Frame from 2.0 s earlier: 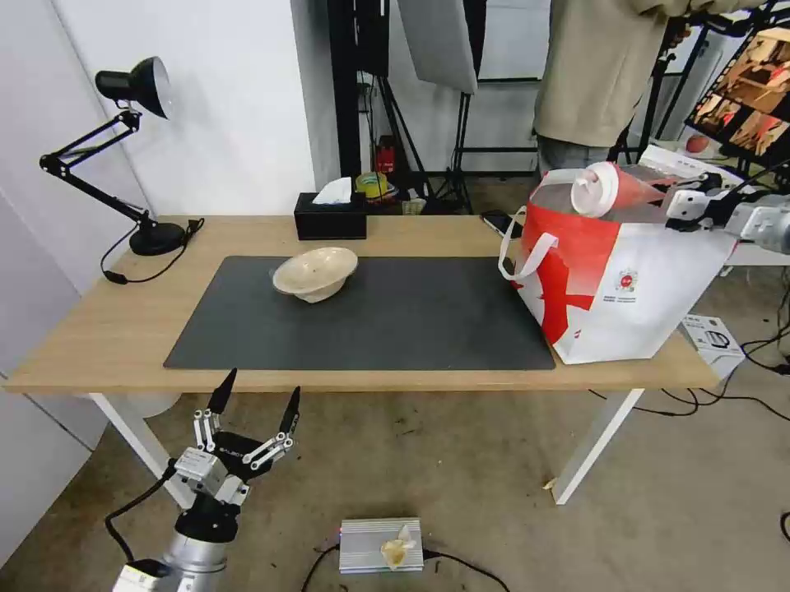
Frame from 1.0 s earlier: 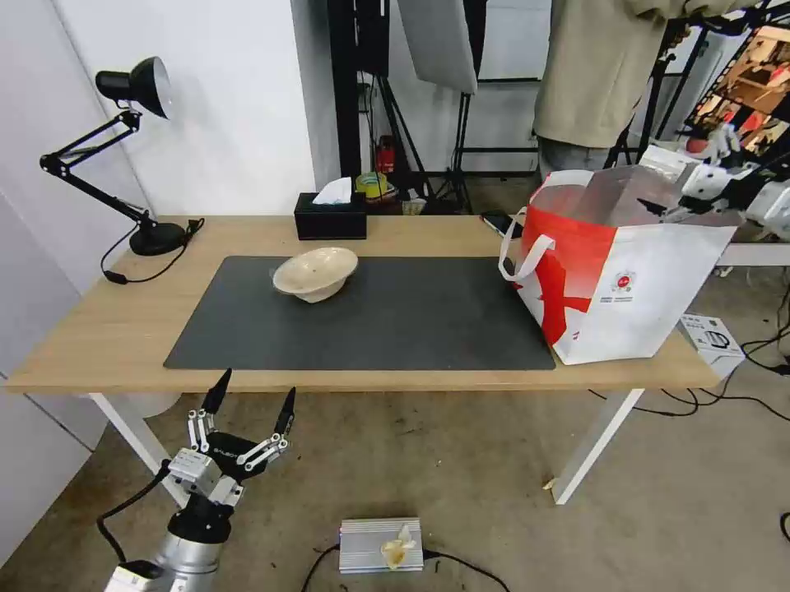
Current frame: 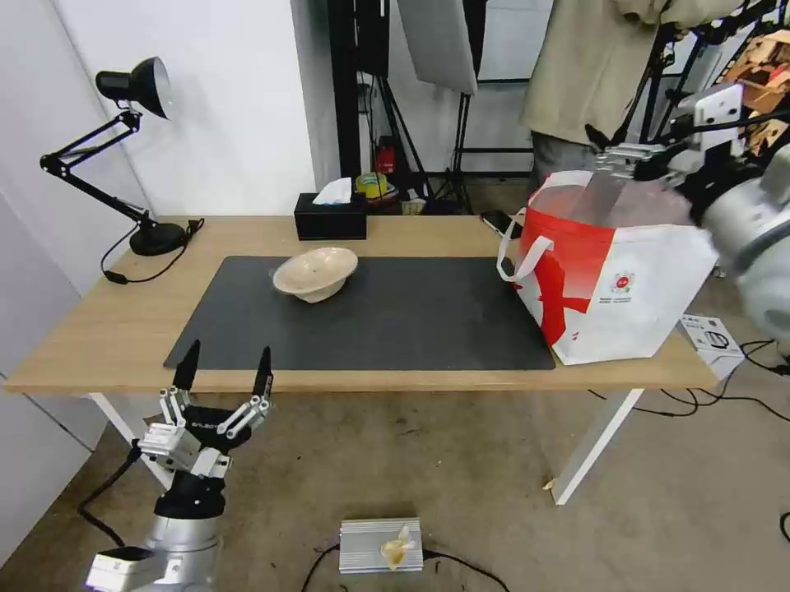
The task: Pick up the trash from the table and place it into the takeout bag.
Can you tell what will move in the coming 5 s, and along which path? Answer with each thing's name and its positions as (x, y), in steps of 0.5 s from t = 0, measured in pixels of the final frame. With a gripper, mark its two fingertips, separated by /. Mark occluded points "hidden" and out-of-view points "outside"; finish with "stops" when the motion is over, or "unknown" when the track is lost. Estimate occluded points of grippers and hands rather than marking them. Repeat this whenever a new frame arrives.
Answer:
robot's left gripper: (196, 346)/(268, 352) (189, 346)/(263, 350) (201, 342)/(275, 350) (212, 337)/(286, 349) (224, 336)/(297, 350) (238, 330)/(309, 347) (243, 316)/(314, 335) (254, 290)/(320, 317) (259, 243)/(317, 272) (294, 228)/(343, 260) (318, 232)/(358, 267)
robot's right gripper: (667, 94)/(584, 126) (606, 132)/(532, 147) (545, 237)/(480, 260) (523, 337)/(463, 364) (538, 360)/(473, 380) (542, 360)/(472, 380) (553, 355)/(481, 375) stops

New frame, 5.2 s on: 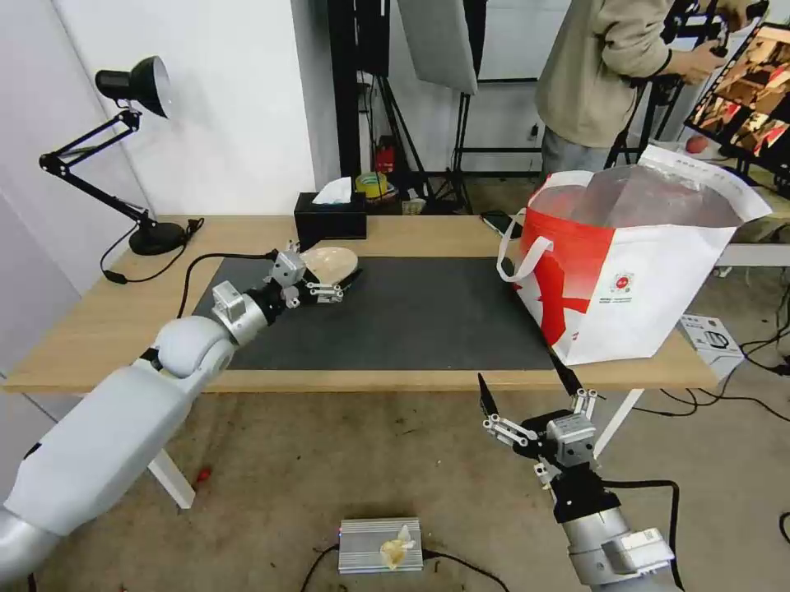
robot's left gripper: (325, 235)/(361, 272) (328, 236)/(358, 277) (318, 241)/(343, 284) (320, 241)/(342, 285) (319, 242)/(341, 286) (319, 250)/(338, 294) (312, 256)/(330, 299) (309, 259)/(326, 302) (304, 262)/(320, 304) (298, 266)/(316, 307) (288, 259)/(307, 299)

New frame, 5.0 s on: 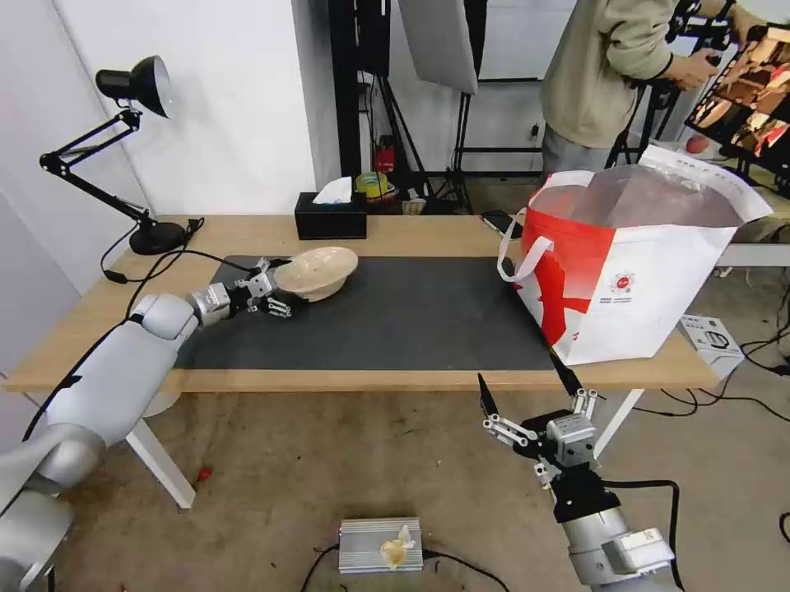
beige paper bowl: (315, 274) (315, 273) (315, 271) (311, 266) (310, 264) (311, 263) (313, 258) (329, 237) (368, 199) (407, 161) (460, 128)
robot's left gripper: (288, 259)/(307, 299) (289, 259)/(307, 299) (293, 262)/(309, 298) (303, 274)/(308, 288) (308, 283)/(308, 283) (309, 282)/(310, 283) (314, 279)/(314, 280) (327, 264)/(327, 265) (345, 220)/(346, 221) (390, 185)/(390, 186) (455, 158)/(456, 159)

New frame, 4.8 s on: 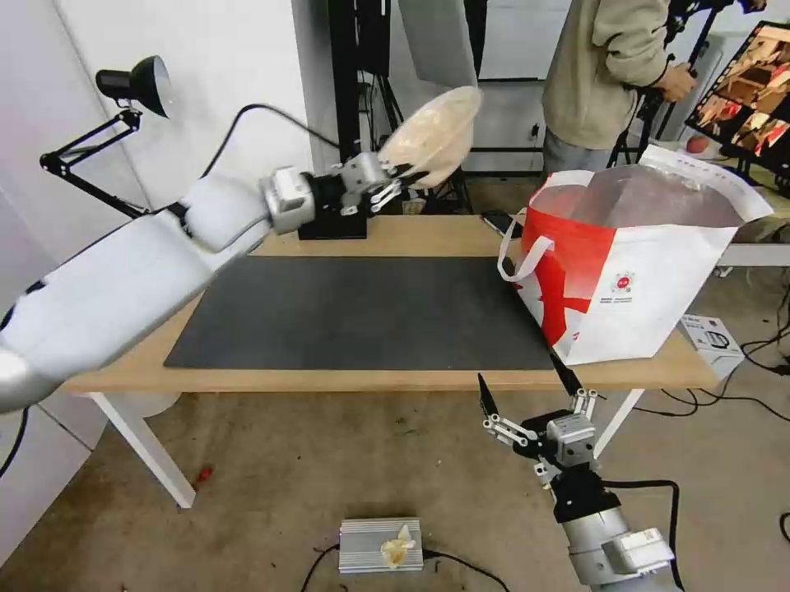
beige paper bowl: (431, 138) (503, 113) (551, 100) (579, 102) (583, 120) (577, 146) (574, 170) (575, 189) (586, 208) (589, 226) hidden
robot's left gripper: (424, 170)/(425, 171) (500, 142)/(500, 143) (545, 130)/(545, 131) (575, 132)/(575, 133) (574, 150)/(574, 151) (569, 181)/(569, 181) (563, 206)/(563, 207) (565, 211)/(565, 214) (568, 190)/(568, 226) (565, 171)/(566, 229) (570, 141)/(575, 202)

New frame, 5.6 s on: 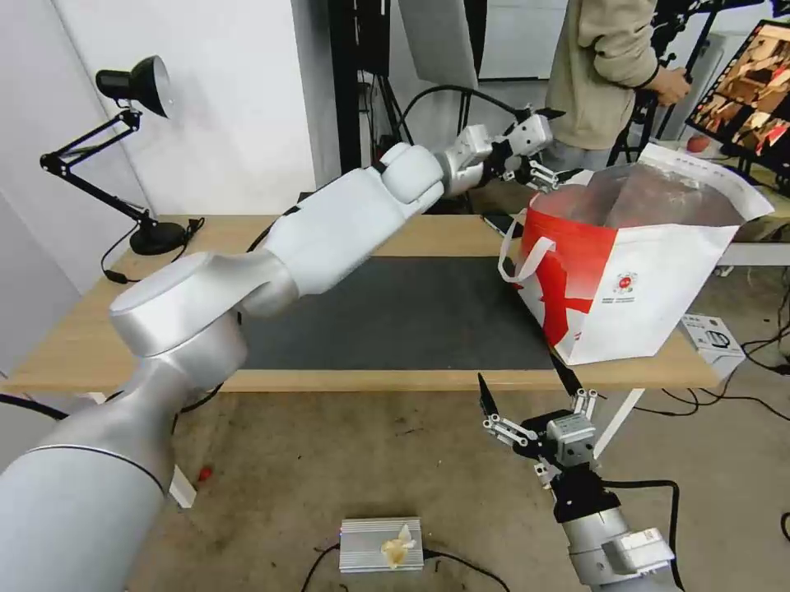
robot's left gripper: (560, 112)/(582, 169) (525, 143)/(564, 183) (506, 178)/(549, 210) (479, 201)/(518, 232) (415, 223)/(453, 254) (383, 251)/(422, 280) (345, 281)/(387, 308) (323, 310)/(370, 334) (275, 344)/(329, 367) (244, 352)/(300, 373) (229, 359)/(286, 376)

